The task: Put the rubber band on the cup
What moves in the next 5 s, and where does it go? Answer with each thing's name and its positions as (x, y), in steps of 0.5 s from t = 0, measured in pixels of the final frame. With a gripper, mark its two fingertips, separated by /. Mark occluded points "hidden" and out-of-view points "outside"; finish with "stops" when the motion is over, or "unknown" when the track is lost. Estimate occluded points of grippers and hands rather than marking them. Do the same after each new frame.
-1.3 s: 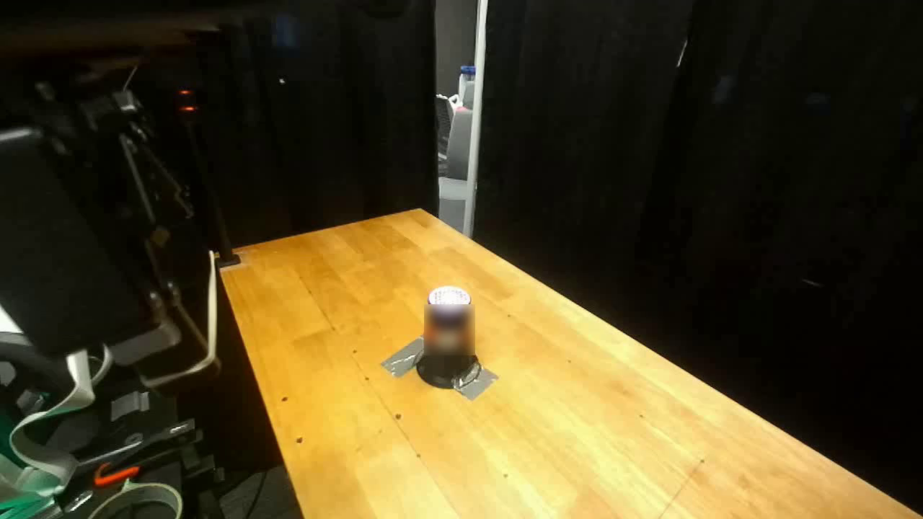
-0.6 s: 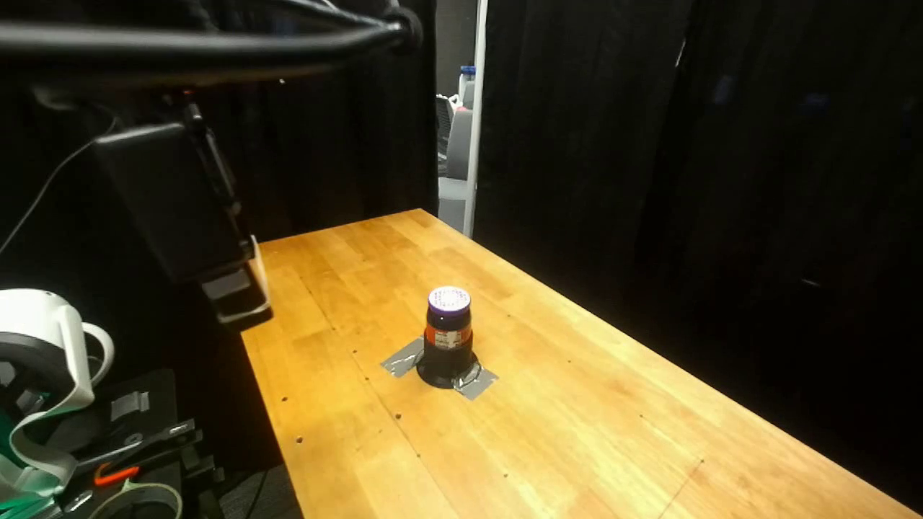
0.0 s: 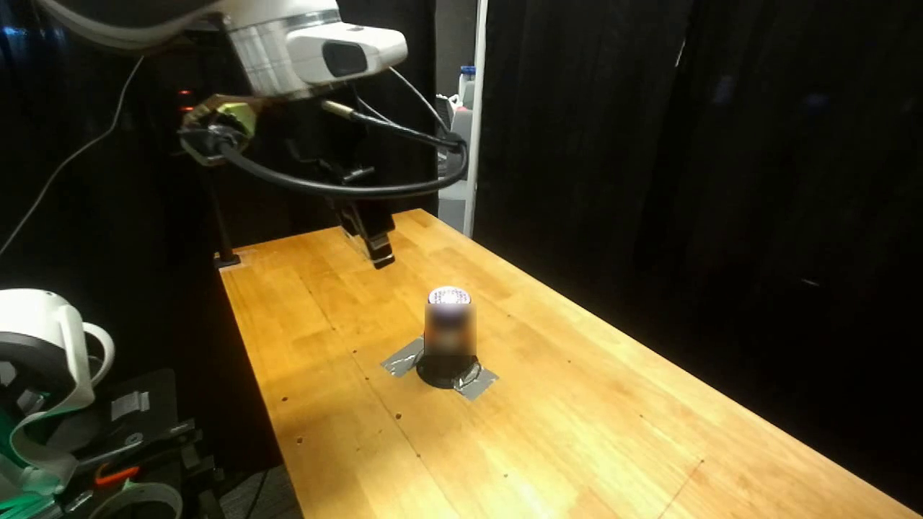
thin beige rubber band: (366, 248) (407, 272) (442, 293) (434, 293) (439, 292) (452, 295) (464, 304) (471, 304) (463, 307) (457, 308) (454, 309)
gripper: (386, 263)/(358, 235) (454, 289)/(424, 261) (454, 311)/(428, 284) (445, 310)/(422, 284) (447, 307)/(425, 280) (464, 313)/(442, 287) (477, 322)/(452, 297) (485, 321)/(459, 297) (477, 327)/(449, 303) (471, 326)/(442, 302) (467, 327)/(440, 300)

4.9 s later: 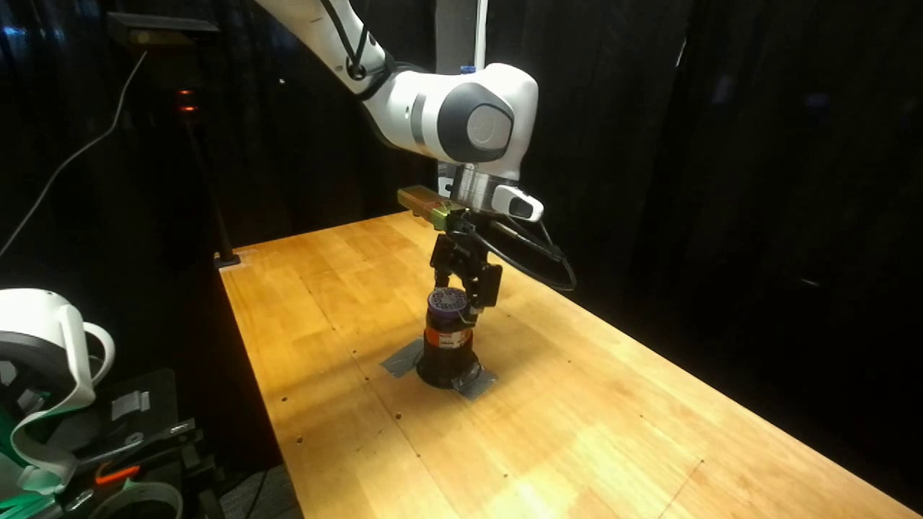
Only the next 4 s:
gripper: (467, 326)/(439, 300) (463, 329)/(437, 299) (442, 336)/(417, 304) (430, 336)/(419, 318) (441, 333)/(439, 329) (424, 321)/(422, 315) (393, 330)/(391, 323) (379, 349)/(368, 320) (352, 295)/(336, 265)

